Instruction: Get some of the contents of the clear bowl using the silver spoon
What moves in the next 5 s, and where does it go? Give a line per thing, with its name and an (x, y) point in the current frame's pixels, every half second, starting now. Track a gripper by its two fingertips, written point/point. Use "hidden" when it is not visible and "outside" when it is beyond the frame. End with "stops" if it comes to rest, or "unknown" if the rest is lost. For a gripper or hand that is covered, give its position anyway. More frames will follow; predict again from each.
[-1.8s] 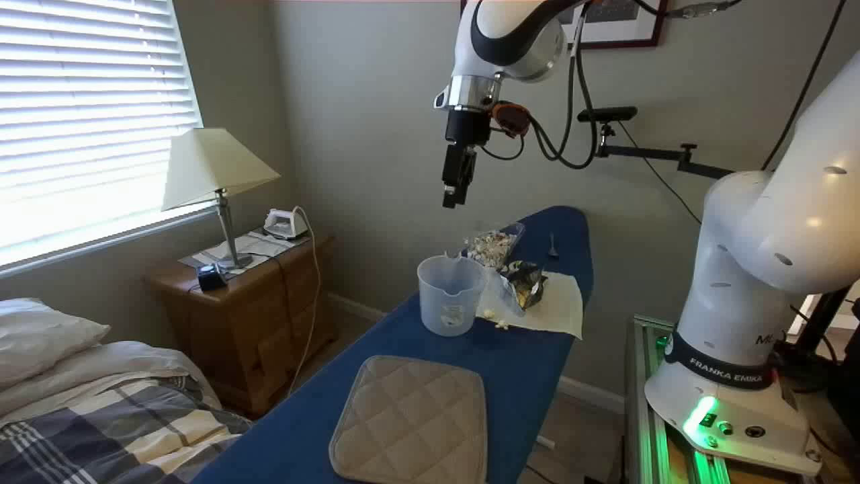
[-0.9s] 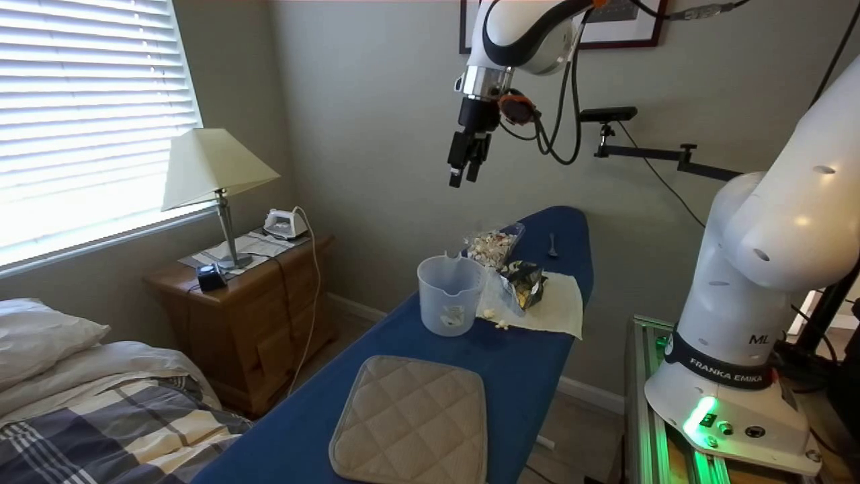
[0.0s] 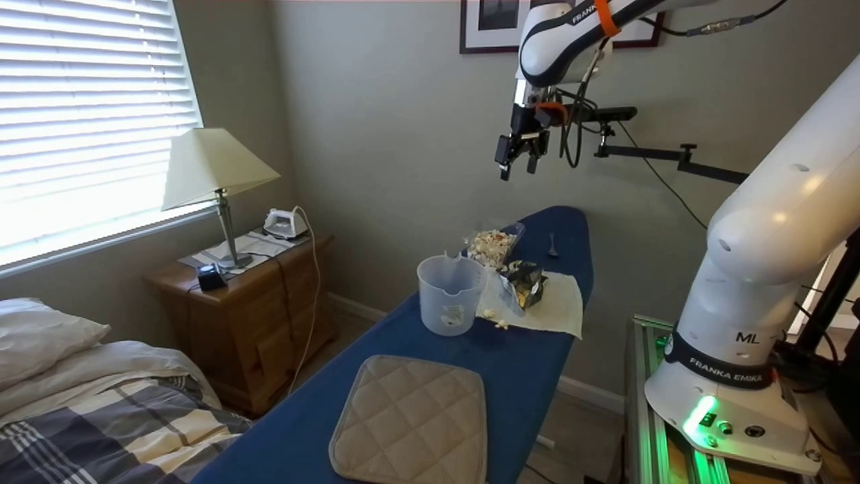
silver spoon: (552, 246) (552, 246) (552, 246) (552, 246) (552, 246) (552, 246) (552, 246) (552, 246) (552, 246) (545, 233) (536, 219)
gripper: (530, 172)/(506, 179) (535, 175)/(510, 181) (568, 187)/(537, 189) (584, 207)/(553, 209) (583, 214)/(552, 217) (577, 224)/(547, 227) (571, 237)/(550, 241) (568, 238)/(546, 242) (562, 241)/(545, 244) (549, 243)/(547, 243) (544, 234)/(542, 235)

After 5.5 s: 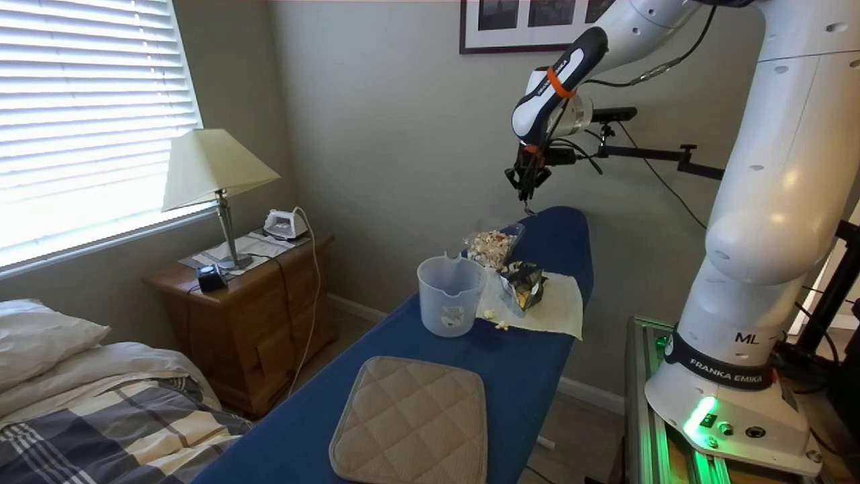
silver spoon: (527, 203) (511, 208) (498, 215) (491, 222) (490, 226) (492, 228) (494, 231) (494, 230) (490, 230) (487, 229) (483, 229)
gripper: (525, 198)/(522, 199) (506, 197)/(503, 197) (494, 205)/(491, 205) (487, 208)/(485, 208) (486, 215)/(484, 215) (488, 221)/(486, 221) (492, 224)/(490, 224) (493, 223)/(491, 223) (492, 224)/(490, 224) (486, 229)/(483, 229) (486, 231)/(483, 231)

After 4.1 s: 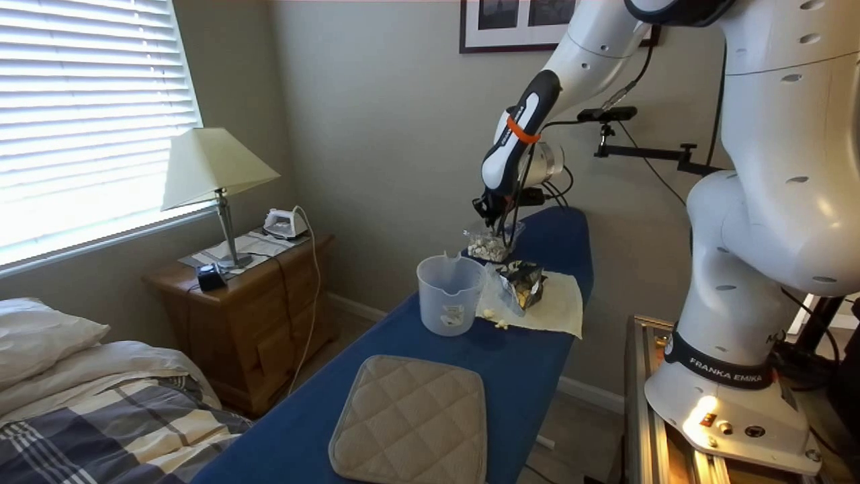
silver spoon: (489, 230) (486, 229) (482, 229) (486, 220) (503, 206) (521, 196) (538, 192) (554, 199) (562, 217) (556, 228) (548, 239)
gripper: (490, 224)/(488, 224) (485, 230)/(483, 230) (485, 229)/(483, 229) (488, 215)/(485, 216) (505, 200)/(502, 201) (522, 191)/(519, 192) (539, 185)/(536, 185) (557, 195)/(554, 195) (564, 213)/(561, 214) (555, 225)/(552, 225) (547, 236)/(545, 236)

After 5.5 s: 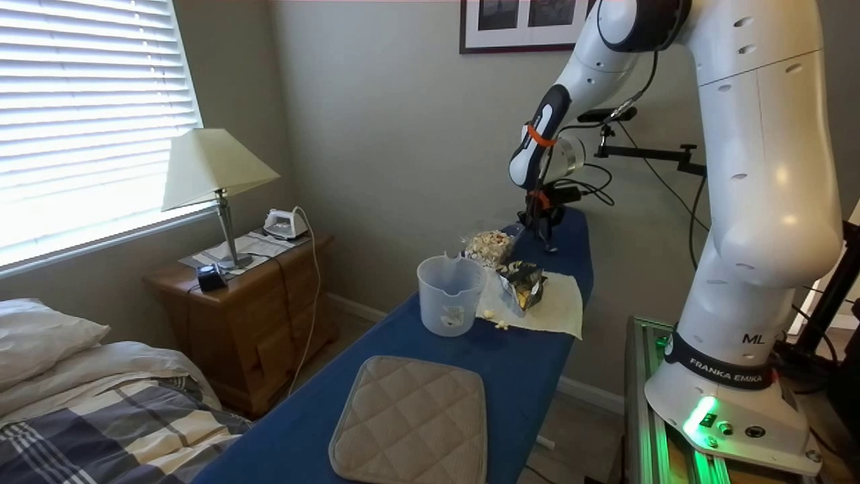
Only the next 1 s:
gripper: (549, 235)/(537, 238) (555, 224)/(528, 230) (557, 200)/(528, 207)

